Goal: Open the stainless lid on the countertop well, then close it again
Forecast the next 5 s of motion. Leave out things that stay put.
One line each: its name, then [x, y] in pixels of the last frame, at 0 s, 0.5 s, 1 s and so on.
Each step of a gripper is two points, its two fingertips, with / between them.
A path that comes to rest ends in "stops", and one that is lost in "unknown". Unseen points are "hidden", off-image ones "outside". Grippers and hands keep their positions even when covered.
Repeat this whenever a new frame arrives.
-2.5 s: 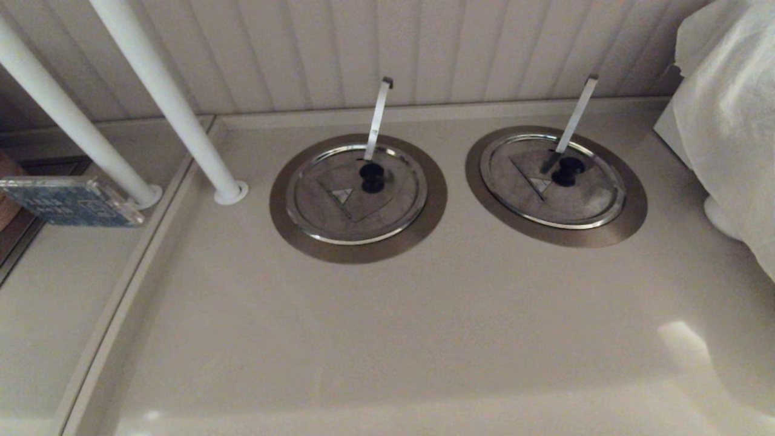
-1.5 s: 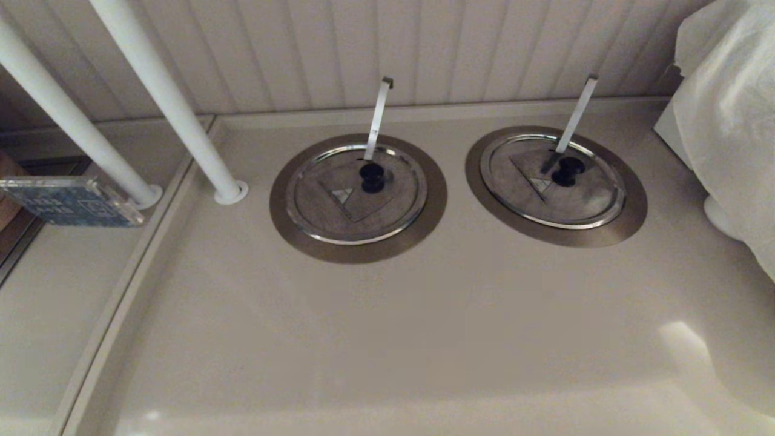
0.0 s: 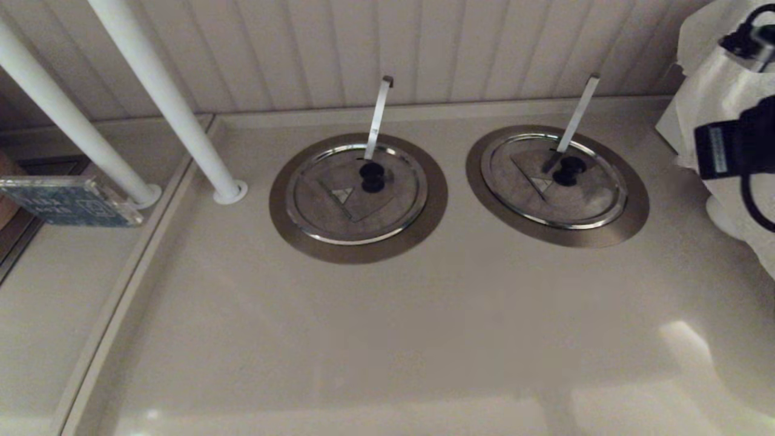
robot's right gripper: [677, 162]/[679, 162] [620, 140]/[622, 140] [612, 130]/[613, 130] [585, 153]/[597, 153] [564, 140]/[609, 140] [552, 142]/[600, 141] [535, 160]/[578, 163] [534, 157]/[577, 161] [534, 148]/[578, 153] [528, 139]/[573, 144] [519, 130]/[566, 135]

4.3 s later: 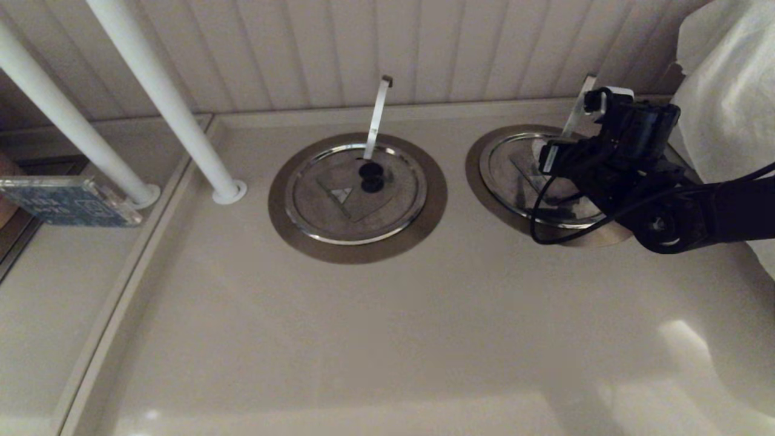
stainless hinged lid with black knob: [563, 177] [562, 174] [559, 170] [549, 169] [531, 173] [518, 181] stops
robot's right gripper: [532, 143]/[576, 148] [524, 132]/[570, 138] [517, 130]/[563, 135] [496, 140]/[542, 144] [477, 155]/[524, 157] [456, 164]/[506, 164] [460, 157]/[513, 157] [557, 105]/[607, 111] [545, 114]/[589, 118] [542, 123]/[582, 128] [558, 123]/[567, 125]

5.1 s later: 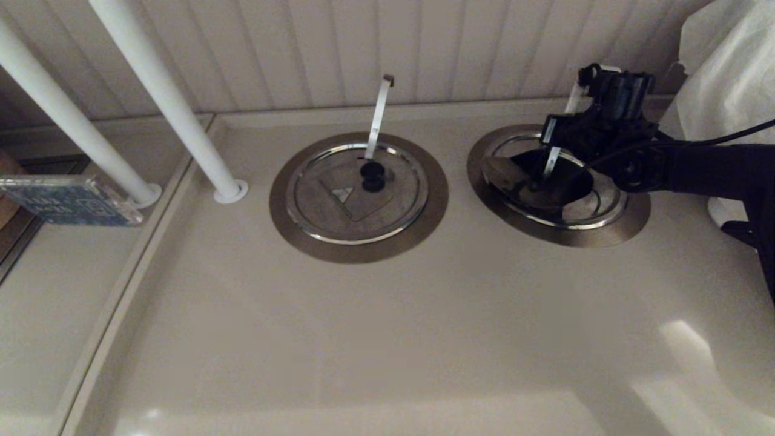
metal ladle with hooked handle: [563, 131] [581, 131] [599, 131] [595, 135] [588, 139] [581, 143] stops
robot's right gripper: [561, 122]/[565, 123] [568, 117]/[569, 117] [595, 116]/[596, 116] [605, 115]/[606, 116] [579, 121]/[580, 121] [576, 130]/[578, 130] [574, 141]/[575, 141] [575, 139]/[576, 140] [572, 140]/[573, 140] [560, 132]/[588, 135] [553, 128]/[595, 137]

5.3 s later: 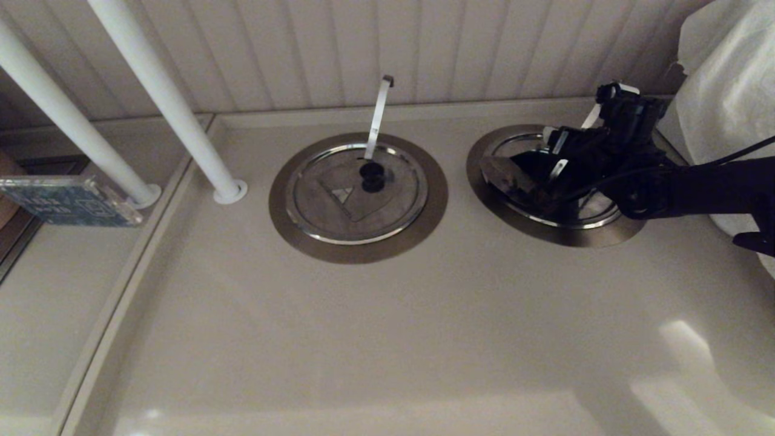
metal ladle with hooked handle: [579, 139] [579, 139] [577, 137] [574, 133] [579, 124] [580, 123] [578, 128] [591, 127] [580, 124] [585, 126] [596, 123]
robot's right gripper: [547, 128]/[591, 139] [536, 127]/[581, 140] [547, 131]/[569, 137] [557, 132]/[559, 133] [572, 113]/[573, 113] [568, 107]/[569, 107] [563, 123]/[564, 123] [582, 117]/[583, 117] [568, 110]/[569, 110] [571, 117]/[572, 117] [590, 107]/[592, 107]

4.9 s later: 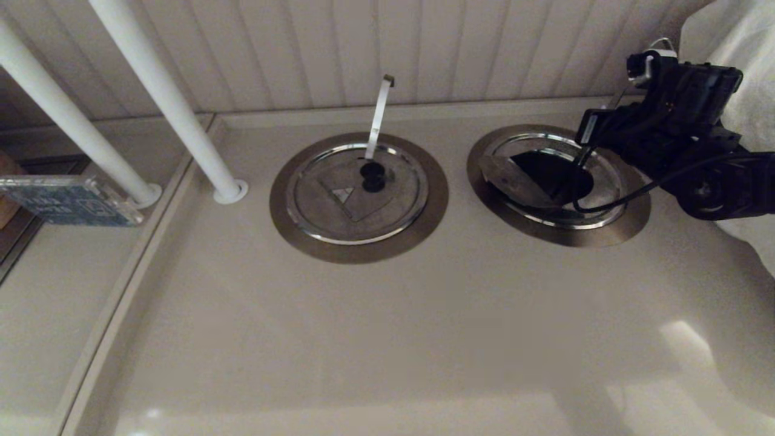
metal ladle with hooked handle: [599, 125] [588, 117] [591, 121] [595, 126] [590, 128] [589, 130] [597, 136] [597, 136] [597, 136] [590, 136] [573, 134]
robot's right gripper: [591, 112]/[592, 112] [569, 107]/[570, 107] [578, 113]/[579, 113] [579, 121]/[580, 121] [578, 120]/[579, 120] [565, 120]/[582, 122] [547, 126]/[587, 131] [542, 134]/[594, 136] [536, 131]/[590, 135] [546, 125]/[603, 132] [511, 129]/[565, 132]

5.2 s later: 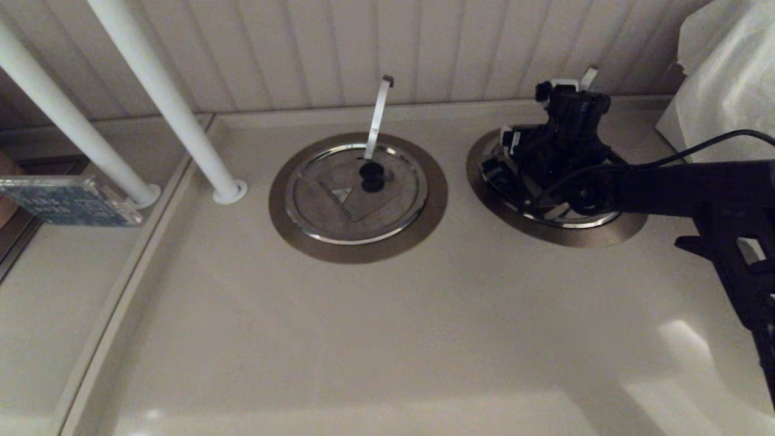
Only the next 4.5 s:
stainless hinged lid with black knob: [517, 182] [517, 182] [517, 182] [517, 182] [517, 182] [517, 181] [518, 180] [521, 178] [535, 169] [554, 174]
robot's right gripper: [503, 127]/[555, 129] [512, 119]/[566, 121] [540, 104]/[598, 108] [552, 104]/[616, 104] [488, 163]/[552, 140] [468, 188]/[528, 151] [477, 187]/[537, 152] [495, 172]/[557, 139] [523, 143]/[592, 112] [580, 108]/[659, 80]

